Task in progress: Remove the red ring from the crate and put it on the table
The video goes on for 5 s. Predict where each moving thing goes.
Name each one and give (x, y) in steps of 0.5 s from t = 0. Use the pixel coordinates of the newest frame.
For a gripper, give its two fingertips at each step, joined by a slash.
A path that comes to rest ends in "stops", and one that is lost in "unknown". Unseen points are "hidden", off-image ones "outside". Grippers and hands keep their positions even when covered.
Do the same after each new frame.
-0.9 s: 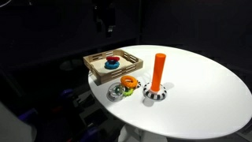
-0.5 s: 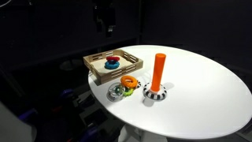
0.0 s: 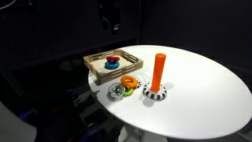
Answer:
red ring: (113, 59) (113, 59) (113, 59) (113, 59) (113, 59) (113, 59) (114, 58) (115, 58) (117, 57) (124, 56) (130, 60)
robot gripper: (106, 30)/(115, 35) (109, 32)/(118, 38) (110, 36)/(118, 42) (111, 41)/(118, 45) (111, 48)/(116, 52) (111, 53)/(116, 57) (113, 54)/(117, 58) (115, 55)/(118, 59) (118, 56)/(120, 59) (125, 55)/(127, 59) (130, 59)/(132, 63)

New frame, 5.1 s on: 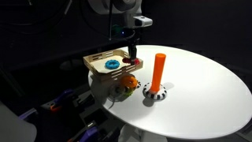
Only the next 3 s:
red ring: (131, 61) (128, 72) (125, 79) stops
robot gripper: (131, 61)/(133, 65) (128, 72)/(128, 76) (126, 78)/(125, 82) (123, 75)/(122, 81) (121, 64)/(121, 70) (115, 47)/(119, 52) (109, 32)/(116, 36)

